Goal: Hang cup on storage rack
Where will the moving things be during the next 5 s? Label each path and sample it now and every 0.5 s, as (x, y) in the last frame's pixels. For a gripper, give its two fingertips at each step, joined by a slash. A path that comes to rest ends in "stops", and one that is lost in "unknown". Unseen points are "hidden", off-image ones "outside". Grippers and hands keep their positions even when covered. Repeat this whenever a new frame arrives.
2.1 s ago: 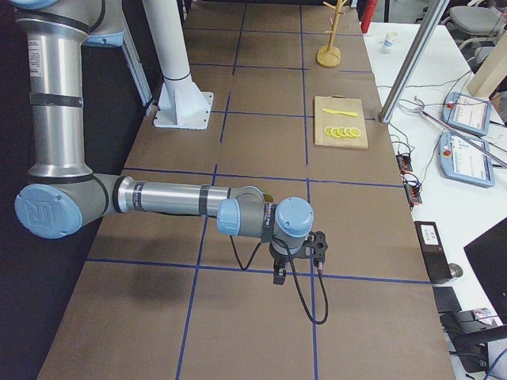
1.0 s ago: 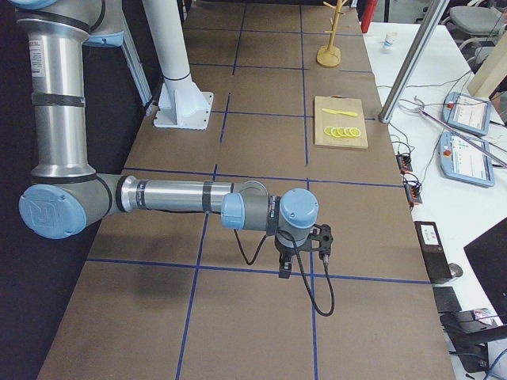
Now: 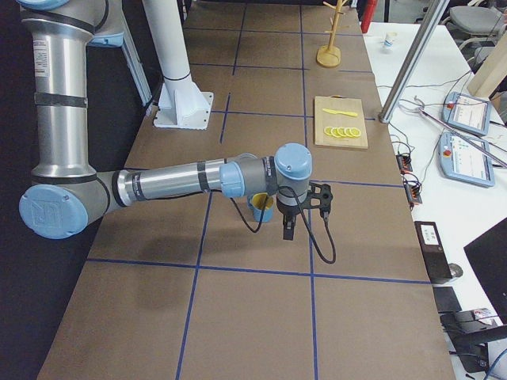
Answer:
blue cup with yellow interior: (262, 207) (262, 207) (262, 207) (262, 207) (262, 205) (262, 200) (264, 186) (273, 154) (282, 121) (287, 97) (284, 98)
robot's right gripper: (290, 210)/(288, 236) (275, 201)/(271, 224) (268, 200)/(265, 222) (267, 202)/(265, 222) (267, 205)/(265, 222) (262, 211)/(261, 212) (264, 193)/(264, 194) (285, 153)/(285, 154) (289, 112)/(289, 113) (285, 97)/(285, 98) (280, 99)/(280, 99)

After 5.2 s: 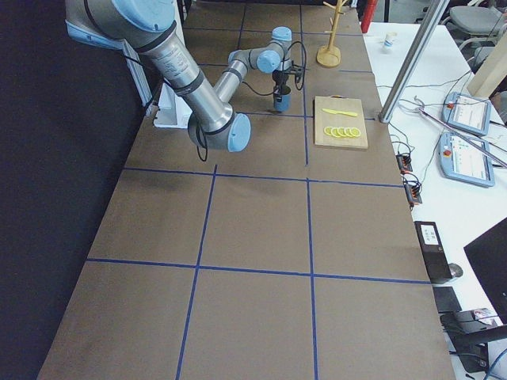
robot's left gripper: outside outside outside outside outside outside/(291, 4) (297, 26)/(287, 30) (291, 54)/(278, 58) (283, 73)/(270, 77) (284, 84)/(270, 89) (285, 92)/(272, 97)
robot's right gripper: (279, 101)/(279, 102) (279, 103)/(279, 104) (280, 100)/(276, 107) (286, 86)/(279, 99) (295, 91)/(287, 106) (302, 115)/(297, 133) (309, 161)/(311, 182) (312, 196)/(317, 221) (299, 223)/(305, 249) (284, 233)/(288, 262) (282, 231)/(285, 259)

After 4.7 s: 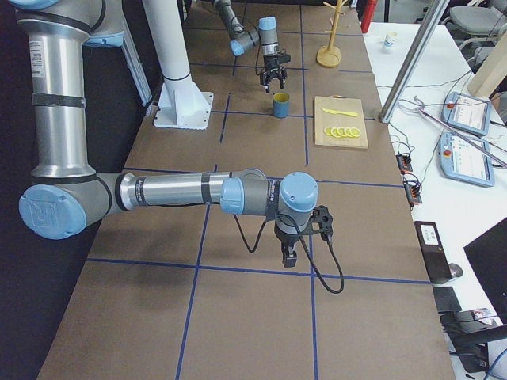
blue cup with yellow interior: (280, 105) (281, 105) (282, 104) (287, 98) (298, 81) (316, 57) (333, 37) (340, 26) (345, 18) (354, 15) (352, 15)
robot's left gripper: (284, 87)/(271, 92) (286, 93)/(273, 98) (283, 97)/(274, 100) (280, 97)/(277, 98) (293, 77)/(291, 77) (307, 57)/(307, 57) (324, 44)/(325, 42) (335, 26)/(337, 23) (341, 19)/(343, 15) (353, 15)/(355, 10) (354, 15)/(356, 11)
robot's right gripper: (282, 232)/(286, 260) (282, 230)/(286, 258) (283, 229)/(287, 257) (284, 229)/(288, 256) (284, 229)/(288, 257) (283, 231)/(287, 259) (284, 232)/(287, 260) (287, 229)/(290, 257) (287, 227)/(291, 255) (289, 226)/(292, 254) (292, 224)/(296, 252)

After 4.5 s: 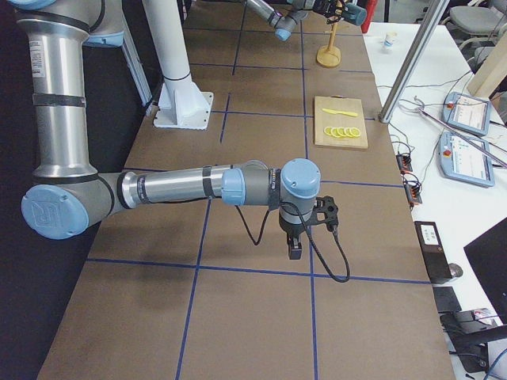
blue cup with yellow interior: (354, 15) (352, 15) (351, 16) (346, 17) (340, 18) stops
robot's left gripper: (353, 15)/(355, 10) (354, 15)/(356, 11) (352, 14)/(354, 10) (344, 14)/(345, 10) (338, 15)/(340, 10) (337, 16)/(339, 12) (335, 18)/(341, 5) (335, 4)/outside outside outside outside

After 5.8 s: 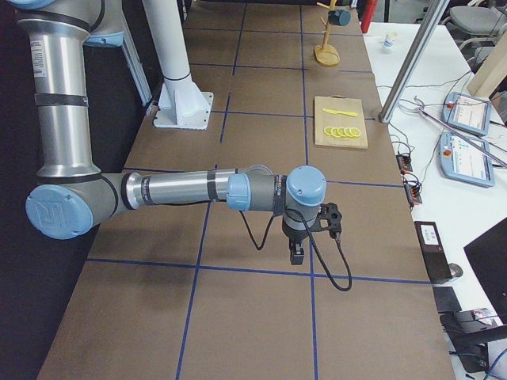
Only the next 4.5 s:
robot's right gripper: (291, 230)/(294, 259) (292, 230)/(294, 259) (292, 232)/(294, 260) (287, 235)/(289, 264) (276, 242)/(275, 272) (263, 251)/(260, 282) stops

